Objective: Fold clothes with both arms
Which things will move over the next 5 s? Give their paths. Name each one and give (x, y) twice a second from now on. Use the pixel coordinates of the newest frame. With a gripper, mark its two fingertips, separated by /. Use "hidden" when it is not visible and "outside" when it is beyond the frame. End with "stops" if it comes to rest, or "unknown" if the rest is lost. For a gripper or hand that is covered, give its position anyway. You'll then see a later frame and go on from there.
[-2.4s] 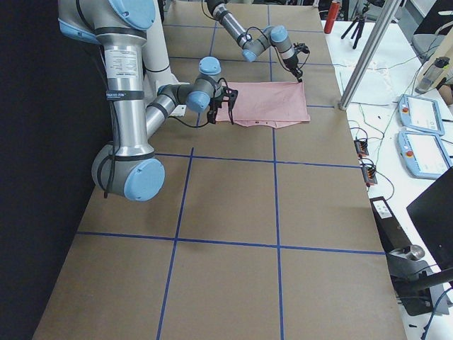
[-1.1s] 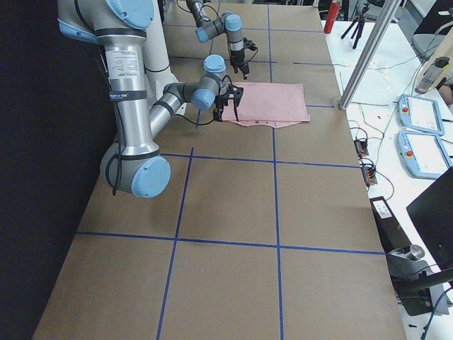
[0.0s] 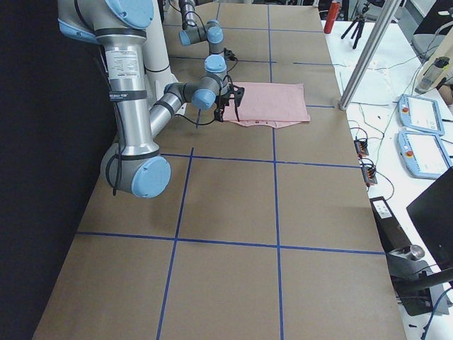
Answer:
robot's right gripper: (227, 107)/(221, 121) (227, 107)/(221, 121) (227, 107)/(221, 121) (228, 108)/(223, 122) (231, 105)/(223, 117) (225, 107)/(217, 117) (224, 110)/(215, 120) (223, 111)/(215, 121) (221, 113)/(216, 120) stops

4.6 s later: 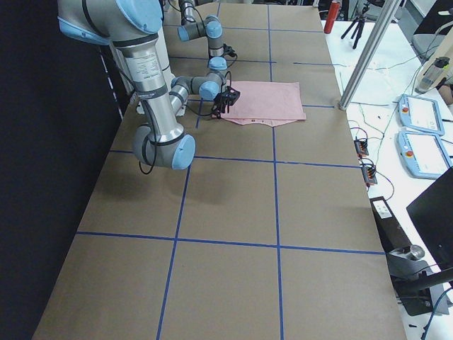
pink cloth garment: (260, 102) (259, 102) (258, 102) (257, 102) (253, 101) (259, 101) (265, 102) (271, 103) stops
robot's left gripper: (218, 84)/(219, 84) (219, 84)/(219, 84) (218, 84)/(219, 84) (215, 81)/(215, 81) (208, 79)/(208, 79) (227, 72)/(227, 72) (241, 76)/(241, 76) (272, 79)/(273, 79) (292, 69)/(298, 72) (291, 63)/(300, 68) (291, 37)/(295, 43)
robot's right gripper: (223, 113)/(219, 118) (222, 115)/(221, 116) (222, 113)/(222, 113) (218, 111)/(218, 111) (216, 107)/(216, 107) (232, 105)/(232, 105) (249, 107)/(249, 107) (277, 110)/(276, 110) (301, 107)/(298, 113) (312, 107)/(306, 119) (318, 136)/(317, 150)

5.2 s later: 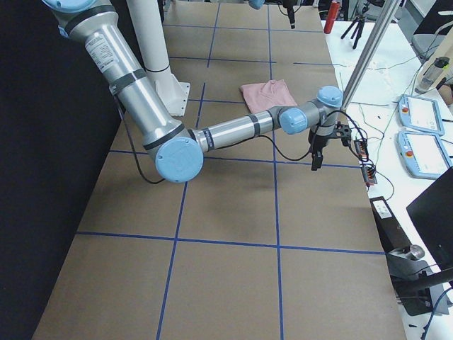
robot's left gripper: (290, 24)/(292, 32) outside/(278, 7) outside/(265, 5) (266, 0)/(262, 7) outside/(260, 5) outside/(256, 2) stops
robot's right gripper: (313, 152)/(314, 168) (277, 201)/(281, 224) (258, 217)/(261, 242) (259, 214)/(261, 239) stops

